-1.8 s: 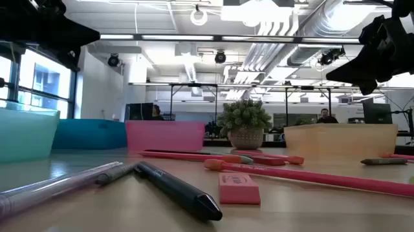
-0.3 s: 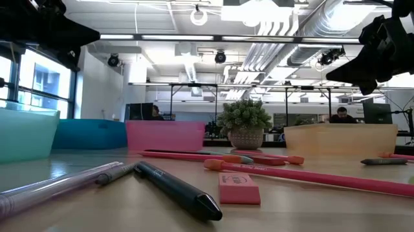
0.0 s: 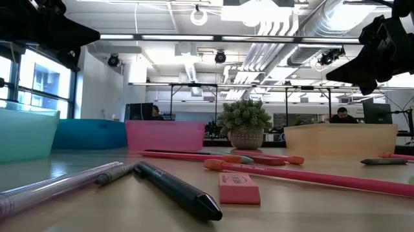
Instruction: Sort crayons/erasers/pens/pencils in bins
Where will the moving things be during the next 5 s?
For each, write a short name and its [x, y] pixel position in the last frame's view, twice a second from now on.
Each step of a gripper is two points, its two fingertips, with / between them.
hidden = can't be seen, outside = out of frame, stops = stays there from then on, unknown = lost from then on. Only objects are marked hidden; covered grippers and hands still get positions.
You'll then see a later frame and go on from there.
robot's left gripper: [100, 37]/[100, 37] [100, 37]/[100, 37] [100, 37]/[100, 37] [100, 37]/[100, 37] [103, 38]/[103, 38] [105, 33]/[105, 33] [106, 42]/[106, 37] [106, 21]/[105, 11] [121, 2]/outside [140, 18]/[142, 12] [156, 43]/[157, 37]

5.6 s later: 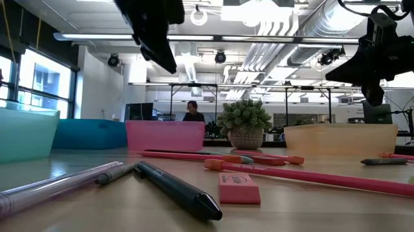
thin black pencil: [179, 152] [179, 152] [179, 152] [179, 152] [179, 152] [177, 152] [172, 145] [186, 105] [179, 97] hidden hidden
robot's left gripper: [175, 73]/[175, 69] [176, 102]/[174, 100] [175, 126]/[171, 126] [178, 142]/[174, 143] [174, 157]/[169, 159] [172, 159]/[171, 159] [166, 152]/[166, 152] [185, 104]/[185, 104] [179, 94]/[180, 93] [177, 117]/[177, 117] [172, 127]/[172, 127]
robot's right gripper: [325, 80]/[325, 80] [326, 79]/[326, 79] [326, 79]/[326, 79] [326, 79]/[326, 79] [326, 81]/[326, 81] [326, 81]/[326, 81] [325, 75]/[325, 75] [321, 54]/[321, 54] [320, 35]/[320, 35] [318, 22]/[318, 22] [322, 55]/[322, 55]

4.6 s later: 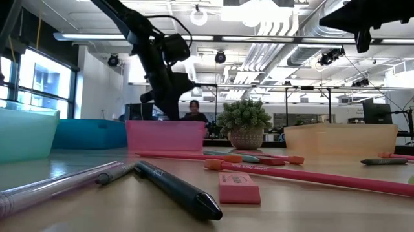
robot's left gripper: [176, 121]/[176, 121] [171, 127]/[172, 127] [169, 127]/[173, 127] [181, 99]/[186, 98] [177, 70]/[181, 66] [176, 60]/[181, 53] [177, 60]/[182, 52] [177, 59]/[182, 52] [177, 59]/[182, 52] [177, 60]/[182, 53] [171, 65]/[175, 59]
robot's right gripper: [317, 26]/[317, 26] [327, 64]/[327, 64] [366, 100]/[366, 100] [376, 109]/[376, 109] [368, 111]/[368, 111] [379, 132]/[379, 132] [387, 142]/[392, 142] [382, 151]/[395, 150] [389, 162]/[399, 160] [392, 162]/[394, 162] [372, 151]/[373, 151]

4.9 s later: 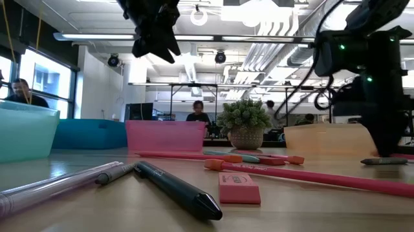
pink pencil with orange eraser cap: [406, 156] [380, 138] [349, 116] [329, 104] [328, 101] [328, 107] [331, 120] hidden hidden hidden hidden
robot's left gripper: [173, 63]/[177, 56] [169, 68]/[173, 64] [166, 72]/[169, 68] [166, 72]/[170, 68] [166, 72]/[171, 68] [166, 72]/[171, 67] [166, 72]/[171, 67] [166, 72]/[172, 67] [154, 75]/[160, 70] [137, 75]/[142, 70] [136, 70]/[136, 64]
robot's right gripper: [384, 156]/[384, 156] [338, 132]/[339, 132] [310, 104]/[310, 104] [298, 91]/[298, 91] [296, 81]/[296, 81] [305, 110]/[305, 110] [309, 130]/[309, 130] [309, 135]/[309, 135] [309, 135]/[313, 135] [305, 106]/[310, 107] [297, 70]/[303, 73]

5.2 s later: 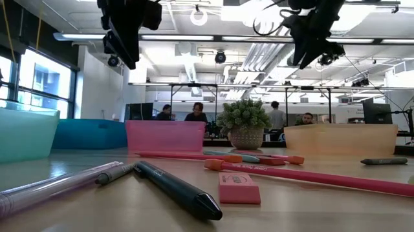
translucent lilac pen: [54, 187] [54, 187] [54, 187] [54, 187] [54, 187] [54, 187] [54, 187] [54, 187] [53, 187] [38, 196] [16, 177]
robot's left gripper: [133, 68]/[136, 62] [116, 61]/[126, 53] [88, 69]/[103, 59] [101, 108]/[120, 98] [109, 47]/[128, 33] [108, 101]/[131, 94] [111, 117]/[135, 112] [95, 145]/[120, 144] [87, 167]/[112, 167] [57, 173]/[87, 173] [38, 184]/[68, 185]
robot's right gripper: [295, 66]/[301, 69] [301, 64]/[306, 67] [305, 63]/[309, 66] stops

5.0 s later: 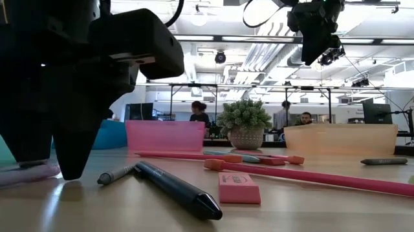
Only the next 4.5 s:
translucent lilac pen: [16, 177] [19, 174] [49, 130] [78, 86] [99, 53] [92, 69] [84, 89] [80, 99] hidden hidden
robot's left gripper: [38, 184]/[68, 185] [18, 190]/[37, 192] [38, 180]/[40, 180] [135, 77]/[136, 76] [127, 49]/[127, 49] [107, 65]/[107, 65] [106, 82]/[106, 82] [107, 106]/[107, 106] [110, 118]/[111, 118] [109, 118]/[112, 119]
robot's right gripper: [305, 63]/[308, 66] [305, 63]/[308, 66] [305, 63]/[308, 66] [310, 51]/[312, 54] [311, 50]/[314, 53] [309, 49]/[312, 53] [297, 46]/[301, 50] [298, 48]/[302, 51] [295, 44]/[300, 49] [289, 57]/[296, 61]

